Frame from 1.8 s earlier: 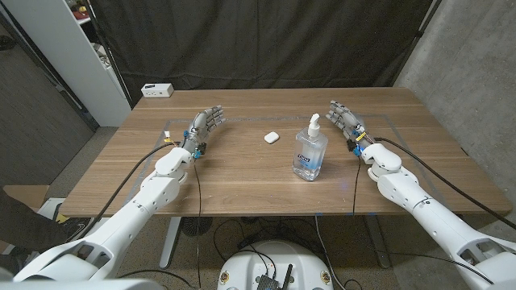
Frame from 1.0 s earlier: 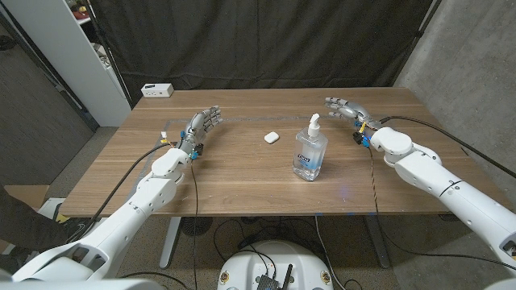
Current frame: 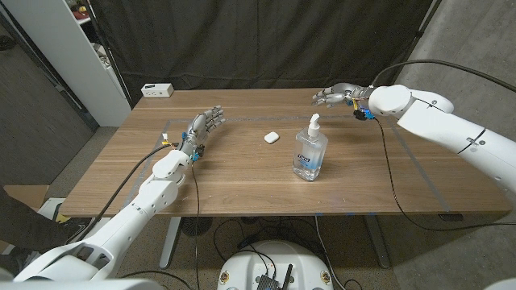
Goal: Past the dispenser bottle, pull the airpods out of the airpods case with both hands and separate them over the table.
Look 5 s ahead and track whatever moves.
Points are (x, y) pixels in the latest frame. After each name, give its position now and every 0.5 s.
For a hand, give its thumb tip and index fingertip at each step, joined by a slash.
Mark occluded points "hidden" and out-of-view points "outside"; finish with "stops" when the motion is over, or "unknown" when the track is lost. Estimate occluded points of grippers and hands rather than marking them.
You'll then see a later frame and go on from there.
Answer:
left robot hand: (208, 114)/(220, 107) (207, 117)/(221, 110) (206, 120)/(223, 111) (207, 122)/(223, 113) (207, 123)/(224, 115) (207, 124)/(225, 116) (206, 125)/(224, 116) stops
right robot hand: (320, 101)/(313, 98) (314, 104)/(305, 104) (307, 110)/(299, 112) (298, 116)/(293, 118) (290, 125)/(287, 120) (283, 130)/(279, 123) (277, 133)/(271, 123) (274, 135)/(267, 123) (274, 136)/(266, 124) (276, 136)/(266, 126) (277, 137)/(268, 128)

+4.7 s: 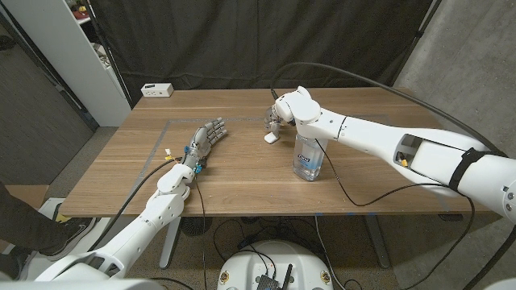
white AirPods case: (272, 138) (271, 138) (271, 138) (270, 137) (270, 138) (270, 139) (269, 139) (268, 140) (267, 141) (266, 141) (261, 132)
clear sanitizer pump bottle: (310, 151) (316, 153) (318, 153) (318, 153) (318, 153) (318, 153) (318, 153) (320, 153) (322, 154) stops
right robot hand: (277, 136)/(267, 126) (277, 138)/(268, 129) (277, 138)/(268, 131) (277, 137)/(268, 130) (275, 135)/(266, 130) (275, 136)/(265, 131) (274, 138)/(264, 134) (273, 140)/(263, 135) (272, 143)/(263, 136) (270, 144)/(262, 135) (265, 136)/(257, 126)

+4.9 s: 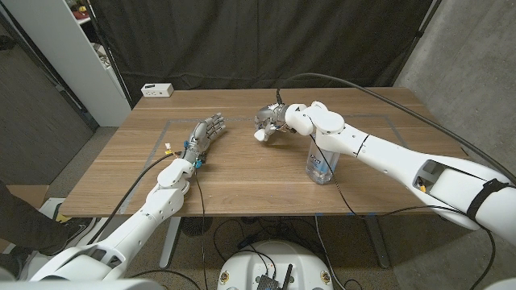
white AirPods case: (261, 135) (259, 121) (260, 103) (257, 93) (254, 86) stops
left robot hand: (205, 122)/(220, 114) (206, 116)/(223, 108) (222, 101)/(233, 95) (233, 95)/(242, 91) (243, 91)/(251, 87) (246, 92)/(253, 88) (254, 93)/(250, 89) (252, 93)/(249, 88) stops
right robot hand: (265, 139)/(257, 129) (263, 124)/(256, 114) (264, 106)/(258, 96) (261, 96)/(255, 87) (259, 90)/(252, 81) (258, 91)/(250, 81) (258, 92)/(250, 83) (261, 90)/(253, 79) (264, 88)/(257, 76) (267, 86)/(260, 72) (264, 88)/(259, 77)

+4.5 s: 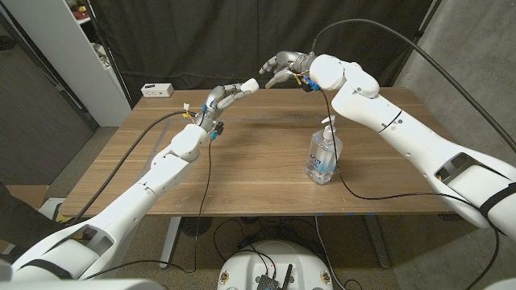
right robot hand: (267, 86)/(260, 72) (264, 88)/(259, 77) (261, 90)/(258, 81) (259, 91)/(257, 84) (257, 90)/(256, 83) (256, 90)/(254, 82) (256, 90)/(255, 82) (256, 90)/(255, 82) (256, 90)/(255, 82) (253, 88)/(253, 80) (256, 96)/(255, 88)

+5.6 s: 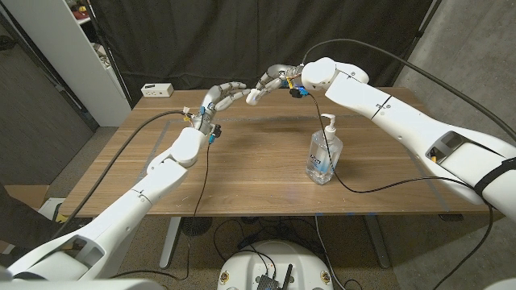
white AirPods case: (253, 97) (253, 96) (253, 94) (251, 94) (251, 94) (251, 94) (254, 96) (257, 99) (261, 100) (263, 101) (260, 98)
left robot hand: (249, 92)/(245, 85) (249, 95)/(246, 88) (250, 97)/(247, 91) (249, 100)/(246, 92) (248, 101)/(246, 92) (248, 100)/(246, 92) (248, 97)/(248, 93) (246, 94)/(249, 93) (245, 93)/(247, 97) (246, 93)/(245, 97) (252, 96)/(248, 91)
right robot hand: (256, 97)/(256, 90) (256, 96)/(255, 89) (256, 95)/(255, 87) (255, 95)/(253, 87) (254, 96)/(252, 88) (255, 96)/(253, 88) (258, 98)/(257, 90) (262, 100)/(260, 92) (265, 101)/(263, 93) (266, 101)/(266, 93) (263, 98)/(262, 90)

